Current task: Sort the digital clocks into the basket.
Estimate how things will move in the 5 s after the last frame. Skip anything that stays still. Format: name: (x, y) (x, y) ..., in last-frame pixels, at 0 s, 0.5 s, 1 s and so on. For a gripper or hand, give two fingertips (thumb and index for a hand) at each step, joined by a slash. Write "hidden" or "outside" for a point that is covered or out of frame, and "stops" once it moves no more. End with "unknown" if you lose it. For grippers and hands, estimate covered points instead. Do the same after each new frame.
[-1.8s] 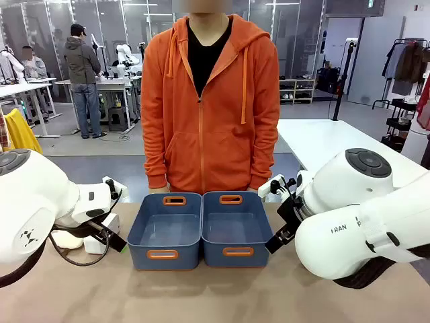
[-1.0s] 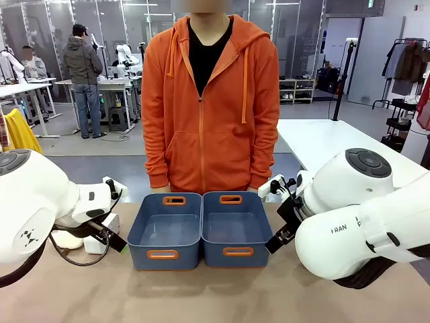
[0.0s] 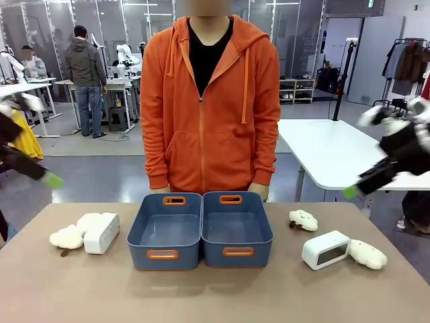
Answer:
white digital clock: (327, 250) (327, 250) (327, 250) (327, 250) (327, 250) (327, 250) (327, 250) (327, 250) (327, 250) (327, 250) (323, 229)
white cloud plush: (91, 223) (91, 223) (91, 223) (97, 217) (103, 211) (177, 179) (217, 205) (235, 228) stops
hand on the left: (168, 200)/(163, 205) (171, 201)/(166, 206) (157, 190)/(150, 194) (135, 199)/(122, 205) (113, 208)/(93, 215) (186, 170)/(171, 187) (221, 198)/(210, 212) (230, 210)/(221, 220) (200, 188)/(191, 196) (168, 204)/(162, 210) (174, 201)/(169, 207)
hand on the right: (250, 198)/(257, 203) (287, 192)/(293, 196) (266, 198)/(271, 201) (265, 198)/(270, 202) (265, 199)/(269, 202) (268, 200)/(273, 204) (275, 198)/(279, 202) (274, 195)/(278, 198) (264, 191)/(267, 194) (265, 190)/(269, 193) (269, 193)/(273, 197)
robot's left gripper: (66, 189)/(51, 178) (15, 185)/(6, 174) stops
robot's right gripper: (355, 183)/(339, 196) (405, 189)/(396, 206) (407, 190)/(396, 207) (407, 190)/(396, 207) (407, 190)/(396, 207) (380, 192)/(389, 219) (329, 211)/(350, 236) (323, 224)/(342, 248) (315, 237)/(332, 259) (319, 252)/(324, 258) (314, 239)/(322, 251)

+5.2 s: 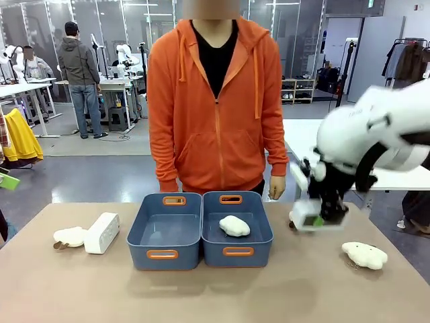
white digital clock: (320, 215) (230, 189) (189, 203) (174, 225) (171, 237) stops
white cloud plush: (303, 220) (303, 220) (303, 220) (303, 220) (289, 219) (256, 216) (229, 213) stops
hand on the left: (177, 200)/(172, 205) (188, 195)/(184, 201) (191, 190)/(187, 196) outside outside outside outside outside (178, 202)/(173, 207) (176, 202)/(171, 207) (187, 199)/(182, 205)
hand on the right: (271, 196)/(275, 199) (270, 200)/(274, 203) (277, 196)/(281, 200) (285, 203)/(293, 208) (290, 213)/(302, 219) outside outside outside (264, 194)/(268, 198) (263, 197)/(268, 201) (273, 199)/(277, 203)
robot's right gripper: (306, 210)/(313, 222) (220, 177)/(224, 190) (175, 194)/(173, 207) (171, 222)/(167, 236) (170, 216)/(163, 237) (171, 215)/(163, 239) (170, 215)/(163, 239) (170, 193)/(159, 215) (245, 178)/(230, 192) (335, 205)/(313, 216) (352, 206)/(328, 213)

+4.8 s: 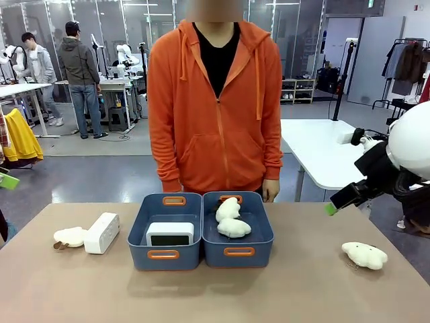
white cloud plush: (71, 237) (71, 237) (71, 237) (71, 237) (72, 237) (77, 220) (170, 184) (216, 198) (241, 220) (246, 216) (249, 214)
hand on the left: (180, 201)/(175, 207) (197, 196)/(192, 202) (166, 195)/(162, 200) (120, 197)/(105, 209) (85, 217)/(68, 237) (85, 215)/(66, 230) (175, 175)/(161, 194) (219, 191)/(209, 207) (233, 214)/(224, 225) (190, 206)/(184, 213) (176, 203)/(171, 208)
hand on the right: (265, 199)/(269, 202) (285, 200)/(290, 204) (274, 203)/(278, 207) (247, 202)/(251, 207) (237, 198)/(241, 203) (241, 197)/(246, 202) (255, 198)/(260, 202) (270, 197)/(274, 201) (279, 196)/(282, 199) (268, 197)/(272, 201) (261, 198)/(266, 202)
robot's left gripper: (15, 185)/(6, 175) (15, 186)/(6, 175) (47, 199)/(26, 184) (72, 220)/(45, 210) (10, 161)/outside outside (1, 172)/outside (85, 213)/(59, 208) (97, 234)/(70, 230) (118, 236)/(93, 233) (111, 237)/(96, 234)

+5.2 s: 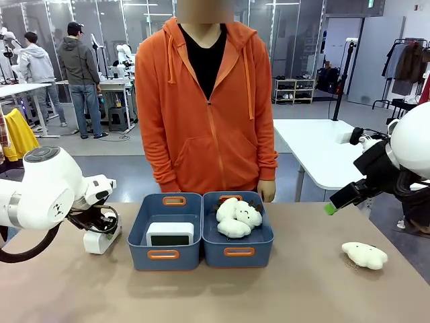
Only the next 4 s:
white digital clock: (103, 233) (103, 200) (131, 198) (151, 210) (156, 217) (159, 222) stops
white cloud plush: (365, 255) (365, 255) (365, 255) (364, 255) (365, 255) (348, 250) (303, 237) (259, 225) (232, 218)
hand on the left: (179, 203)/(173, 208) (179, 197)/(174, 203) (186, 192)/(182, 198) (194, 190)/(190, 195) (198, 189)/(193, 194) (196, 189)/(192, 194) (190, 192)/(185, 198) (184, 195)/(179, 201) (181, 197)/(175, 203)
hand on the right: (259, 198)/(264, 202) (278, 194)/(282, 198) (316, 212)/(333, 214) (339, 235)/(357, 241) (346, 242)/(359, 253) (334, 236)/(345, 249) (290, 221)/(297, 235) (246, 206)/(248, 221) (220, 196)/(219, 213)
robot's left gripper: (105, 236)/(104, 236) (110, 212)/(97, 209) (141, 202)/(127, 202) (164, 211)/(146, 210) (167, 204)/(143, 204) (153, 205)/(131, 203) (73, 211)/(68, 203) outside outside/(7, 194)

